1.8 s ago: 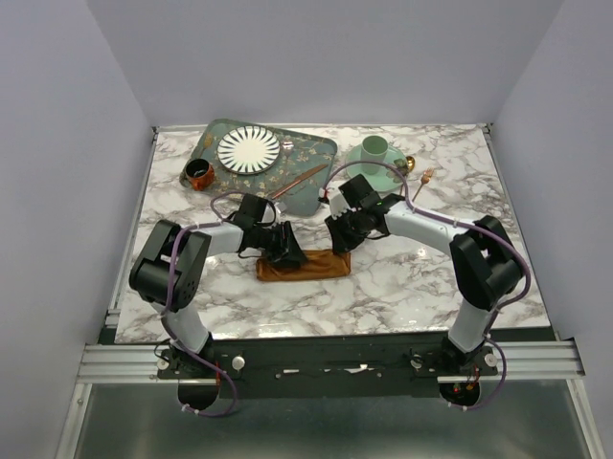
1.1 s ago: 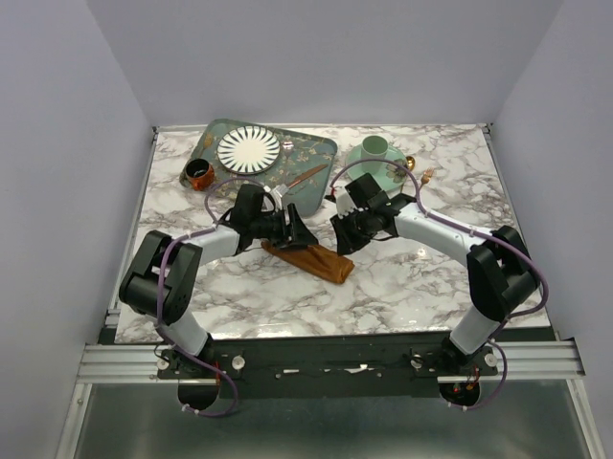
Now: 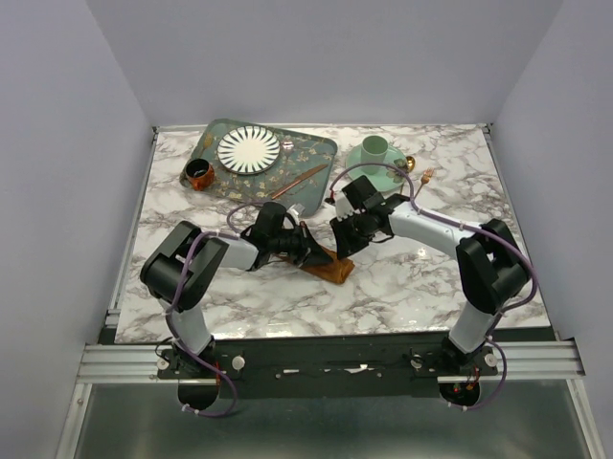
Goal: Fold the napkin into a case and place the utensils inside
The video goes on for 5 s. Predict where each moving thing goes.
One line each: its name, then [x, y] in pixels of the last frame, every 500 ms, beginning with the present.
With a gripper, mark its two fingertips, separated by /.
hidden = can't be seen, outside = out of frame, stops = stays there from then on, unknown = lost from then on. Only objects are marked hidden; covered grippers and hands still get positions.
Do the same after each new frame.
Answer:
brown cloth napkin: [308, 260] [308, 260] [308, 261] [310, 261] [311, 262] [311, 262] [305, 255] [304, 264] [309, 270] [312, 275] [312, 275]
robot's left gripper: [333, 259]/[333, 259] [334, 260]/[334, 260] [337, 263]/[337, 263] [340, 265]/[340, 265] [342, 263]/[342, 263] [321, 244]/[321, 244] [271, 217]/[274, 217] [246, 235]/[250, 237] [246, 255]/[248, 262] [285, 262]/[284, 269] [299, 252]/[298, 262]
robot's right gripper: [338, 258]/[342, 256] [337, 260]/[338, 259] [338, 259]/[338, 259] [339, 259]/[339, 259] [340, 260]/[340, 260] [341, 261]/[341, 261] [336, 267]/[336, 267] [336, 272]/[336, 272] [344, 285]/[345, 269] [318, 245]/[321, 240] [307, 249]/[311, 245]

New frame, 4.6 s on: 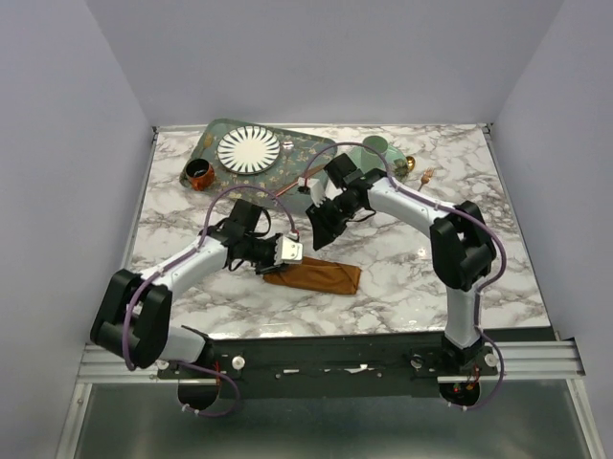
robot's left gripper: [289, 262]/[288, 270] [301, 252]/[299, 261] [303, 252]/[301, 263] [302, 262]/[299, 272] [302, 264]/[300, 273] [302, 272]/[302, 272] [306, 262]/[306, 262] [306, 266]/[306, 266] [308, 261]/[307, 264] [303, 239]/[304, 247] [298, 254]/[298, 254]
robot's right gripper: [315, 248]/[318, 243] [306, 250]/[310, 247] [305, 253]/[309, 249] [307, 258]/[309, 257] [307, 259]/[307, 259] [306, 262]/[306, 262] [307, 264]/[307, 264] [307, 264]/[307, 264] [318, 249]/[321, 247] [347, 247]/[351, 244] [337, 264]/[338, 262]

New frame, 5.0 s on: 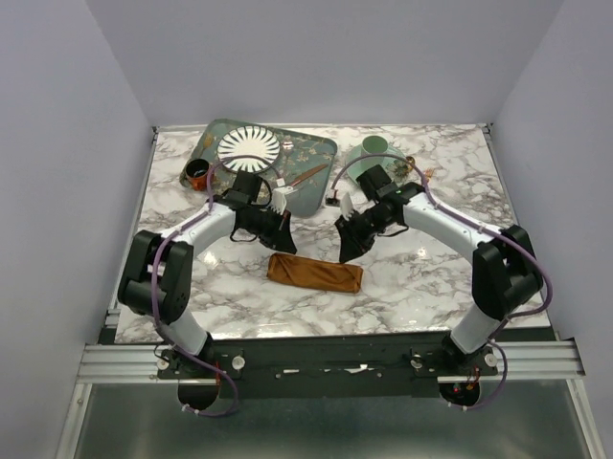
brown cloth napkin: [315, 273] [315, 273] [315, 273] [316, 273] [316, 273] [316, 274] [317, 274] [317, 274] [317, 274] [316, 276] [323, 240]
robot's left gripper: [297, 251]/[297, 251] [301, 262]/[301, 262] [298, 266]/[298, 266] [290, 239]/[294, 241] [295, 251]/[296, 251] [296, 256]/[297, 256] [281, 227]/[286, 231] [270, 224]/[276, 228] [270, 227]/[276, 230] [269, 229]/[275, 232] [255, 221]/[270, 227]
robot's right gripper: [340, 261]/[342, 259] [326, 270]/[327, 268] [335, 273]/[336, 271] [334, 268]/[337, 262] [348, 262]/[350, 261] [347, 280]/[349, 281] [333, 249]/[342, 240] [321, 259]/[327, 250] [321, 265]/[326, 259] [323, 268]/[323, 268] [326, 245]/[326, 245]

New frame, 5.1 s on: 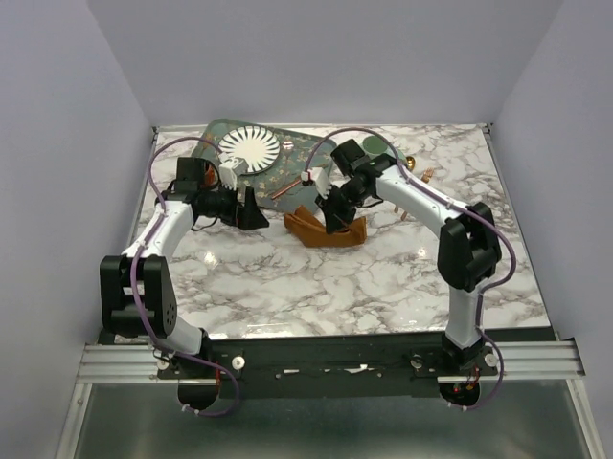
brown cloth napkin: [325, 229] [320, 237] [315, 245] [318, 246] [314, 267] [314, 268] [312, 270] [310, 273] [312, 273] [316, 276] [322, 282]
robot's left gripper: [251, 216]/[268, 223] [238, 201]/[258, 209] [234, 211]/[255, 218] [233, 220]/[253, 227] [231, 227]/[252, 238] [263, 244]/[266, 248] [275, 264]/[277, 266] [274, 252]/[278, 257] [259, 233]/[265, 240] [273, 258]/[278, 264] [296, 247]/[301, 253]
robot's right gripper: [328, 232]/[328, 232] [331, 239]/[331, 239] [325, 237]/[325, 237] [327, 253]/[327, 253] [317, 290]/[319, 268] [341, 267]/[345, 251] [350, 292]/[350, 283] [341, 313]/[339, 298] [341, 279]/[344, 262] [343, 300]/[345, 288] [344, 316]/[346, 300]

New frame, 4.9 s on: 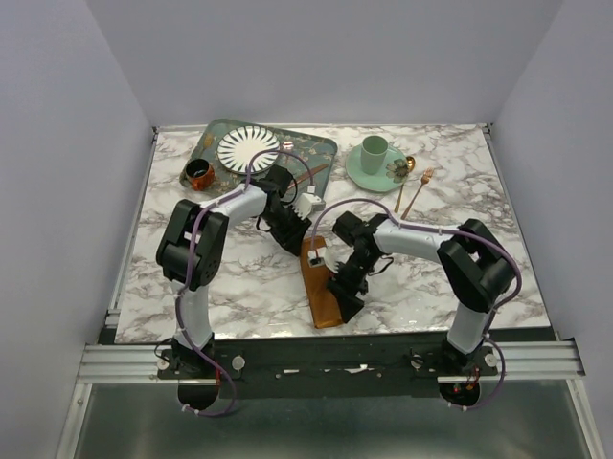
copper fork: [418, 193] hidden [418, 193] [418, 193] [417, 194] [424, 196] [386, 208] [348, 219] [317, 230] [319, 240] [319, 244]
robot's left gripper: [294, 248]/[299, 254] [278, 204]/[295, 221] [244, 153]/[271, 162] [233, 161]/[261, 166] [233, 168]/[260, 173] [227, 169]/[254, 174] [227, 180]/[255, 185] [228, 189]/[257, 191] [226, 197]/[255, 199] [225, 198]/[254, 200] [224, 203]/[253, 205]
robot's right gripper: [344, 320]/[345, 305] [381, 218]/[399, 204] [422, 172]/[448, 174] [419, 182]/[437, 185] [419, 186]/[433, 189] [426, 187]/[426, 187] [427, 184]/[427, 184] [338, 201]/[338, 201] [311, 213]/[311, 213] [312, 221]/[312, 221] [314, 228]/[314, 228]

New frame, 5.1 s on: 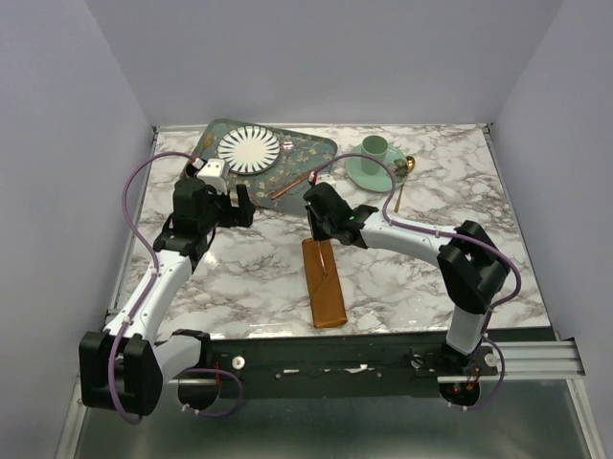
copper fork: [319, 244] [322, 245] [325, 251] [327, 259] [328, 267] [328, 276] [329, 277] [329, 277] [328, 274] [326, 270] [326, 264]
robot's left gripper: [224, 203]/[253, 206] [223, 206]/[252, 209] [223, 209]/[252, 212] [223, 214]/[252, 217] [223, 219]/[252, 222] [223, 220]/[252, 223] [226, 216]/[254, 220] [285, 230]/[291, 232] [303, 258]/[309, 260] [301, 244]/[304, 244] [287, 218]/[302, 222]
robot's right gripper: [315, 230]/[315, 230] [322, 238]/[322, 238] [325, 248]/[325, 248] [326, 255]/[326, 255] [327, 263]/[327, 263] [322, 265]/[333, 264] [340, 221]/[351, 219] [339, 239]/[347, 237] [333, 257]/[341, 256] [331, 247]/[337, 246] [359, 209]/[369, 208]

